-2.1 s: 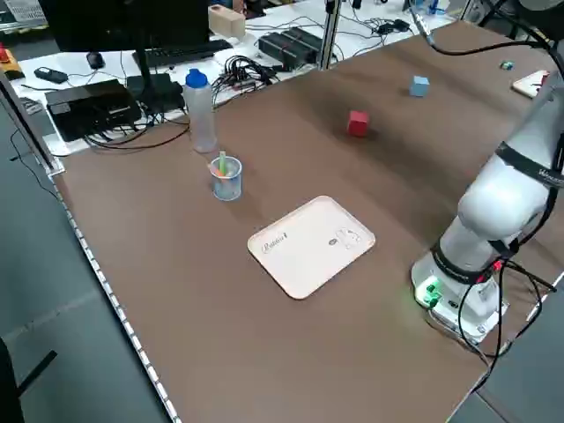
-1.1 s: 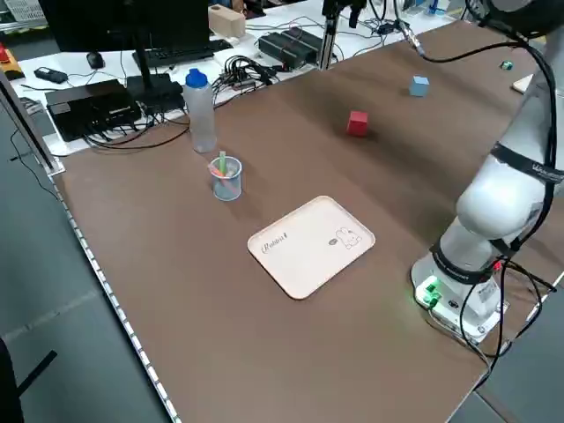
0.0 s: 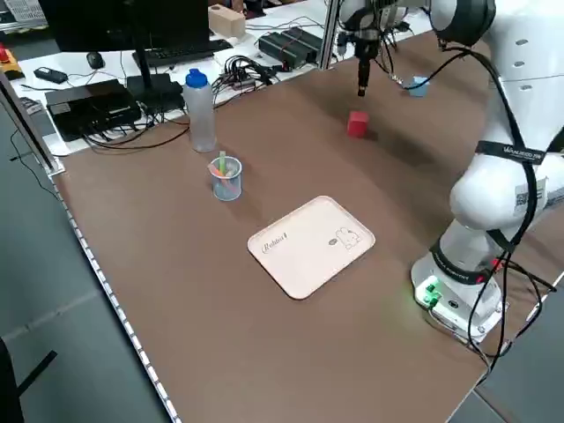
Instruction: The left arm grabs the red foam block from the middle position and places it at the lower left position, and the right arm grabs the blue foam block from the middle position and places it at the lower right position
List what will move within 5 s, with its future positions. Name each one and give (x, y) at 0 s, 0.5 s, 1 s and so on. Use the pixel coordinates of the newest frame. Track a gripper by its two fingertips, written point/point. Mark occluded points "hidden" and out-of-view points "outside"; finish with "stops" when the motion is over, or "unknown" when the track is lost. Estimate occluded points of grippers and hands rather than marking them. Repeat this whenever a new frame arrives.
red foam block: (358, 123) (358, 123) (358, 123) (349, 127) (326, 135) (303, 144) (296, 195) (291, 235) stops
blue foam block: (420, 86) (420, 86) (420, 86) (420, 86) (420, 86) (420, 86) (420, 86) (421, 83) (429, 64) (436, 46) hidden
left gripper: (361, 96)/(364, 83) (359, 110)/(362, 96) (357, 123)/(361, 110) (346, 135)/(351, 121) (321, 143)/(330, 128) (296, 151)/(309, 136) (288, 204)/(302, 186) (280, 238)/(296, 218) (276, 200)/(296, 181) (271, 162)/(296, 143) (279, 97)/(304, 85)
right gripper: outside outside outside (426, 79)/(428, 71) (423, 84)/(425, 75) (421, 89)/(421, 80) (420, 90)/(421, 81) (421, 87)/(423, 78) (427, 68)/(431, 59) (434, 49)/(439, 41) outside

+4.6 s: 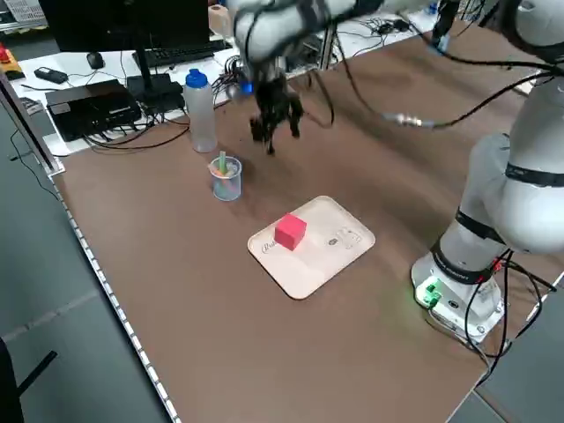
left gripper: (271, 154)/(296, 136) (281, 83)/(306, 72) (293, 46)/(318, 39) (307, 33)/(332, 26) (320, 19)/(345, 13) (324, 13)/(350, 7) (322, 13)/(348, 7) (320, 12)/(346, 6) (319, 9)/(345, 3) stops

